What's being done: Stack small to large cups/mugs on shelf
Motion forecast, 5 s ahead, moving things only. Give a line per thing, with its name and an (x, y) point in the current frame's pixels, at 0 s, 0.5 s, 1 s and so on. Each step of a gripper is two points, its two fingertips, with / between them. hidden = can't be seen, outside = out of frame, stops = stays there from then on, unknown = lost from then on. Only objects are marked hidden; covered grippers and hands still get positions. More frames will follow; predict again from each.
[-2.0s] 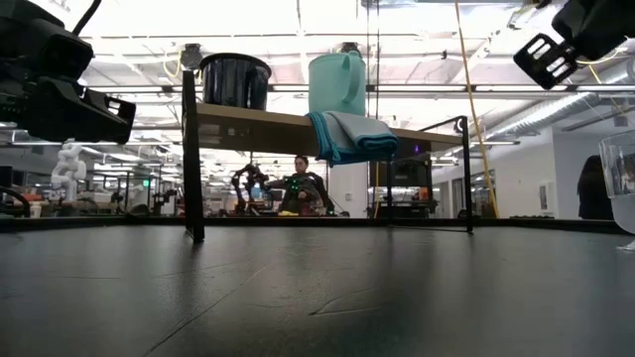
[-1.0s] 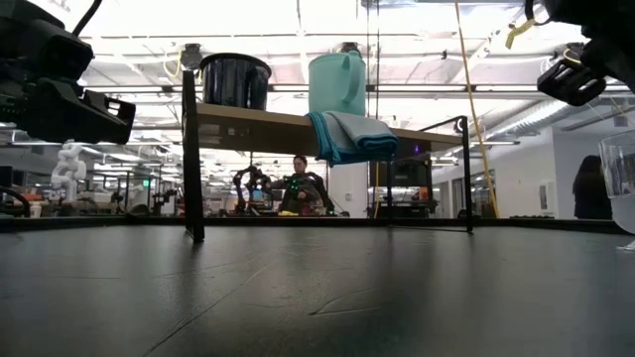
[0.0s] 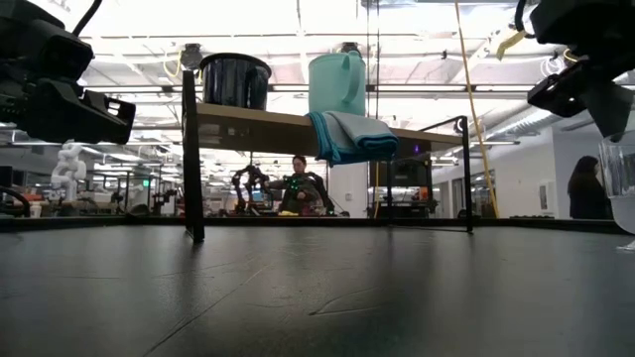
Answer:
clear glass mug: (629, 189) (629, 189) (629, 189) (629, 189) (629, 159) (629, 129) (630, 106) (631, 96) (627, 87) (624, 67) (612, 64)
right gripper: (614, 141)/(633, 134) (615, 153)/(633, 147) (615, 165)/(633, 160) (615, 177)/(633, 173) (612, 150)/(631, 144) (609, 124)/(628, 116) (607, 108)/(627, 98) (607, 100)/(629, 90) (603, 89)/(624, 81) (603, 69)/(622, 63) (603, 66)/(621, 60)

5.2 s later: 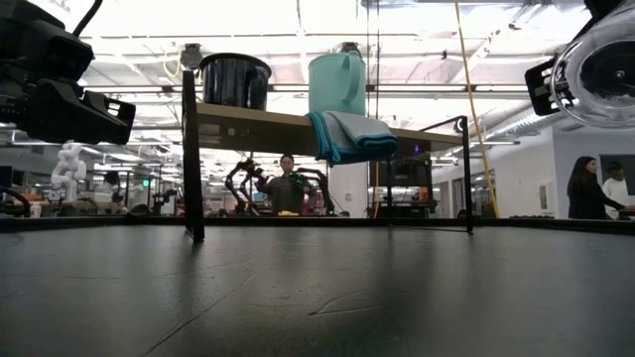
clear glass mug: (605, 68) (576, 54) (548, 39) (504, 25) (460, 12) (430, 20) (416, 51) (411, 74) (408, 84) (405, 90) (403, 99)
right gripper: (602, 69)/(620, 62) (579, 56)/(593, 48) (556, 43)/(566, 33) (512, 29)/(520, 20) (468, 16)/(474, 8) (435, 15)/(440, 12) (415, 44)/(423, 44) (406, 67)/(413, 66) (401, 80)/(408, 78) (396, 87)/(403, 86) (393, 97)/(400, 96)

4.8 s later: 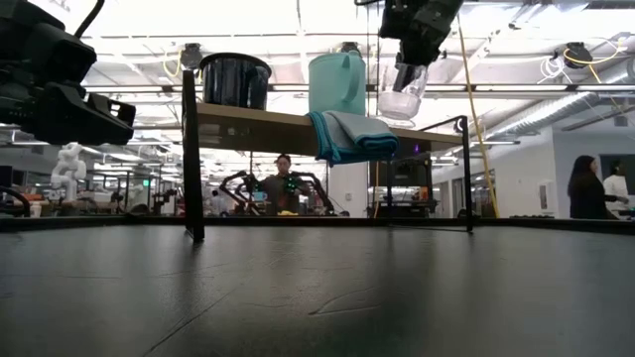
clear glass mug: (403, 94) (400, 103) (395, 105) stops
right gripper: (394, 91)/(401, 90) (390, 103)/(397, 101) (386, 106)/(393, 104) (386, 106)/(393, 104) (386, 106)/(393, 104) (386, 106)/(393, 104) (384, 107)/(391, 105) (382, 108)/(389, 106) (380, 109)/(387, 107) (377, 109)/(384, 108) (376, 108)/(382, 107)

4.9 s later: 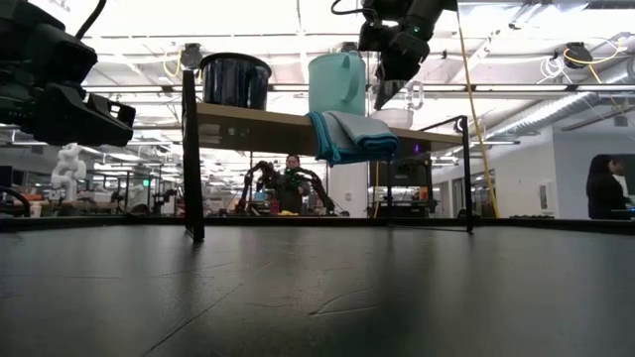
right gripper: (375, 109)/(381, 108) (379, 103)/(384, 102) (387, 80)/(392, 79) (428, 51)/(433, 52) (458, 52)/(462, 54) (475, 74)/(481, 76) (483, 91)/(489, 93) (485, 109)/(490, 112) stops

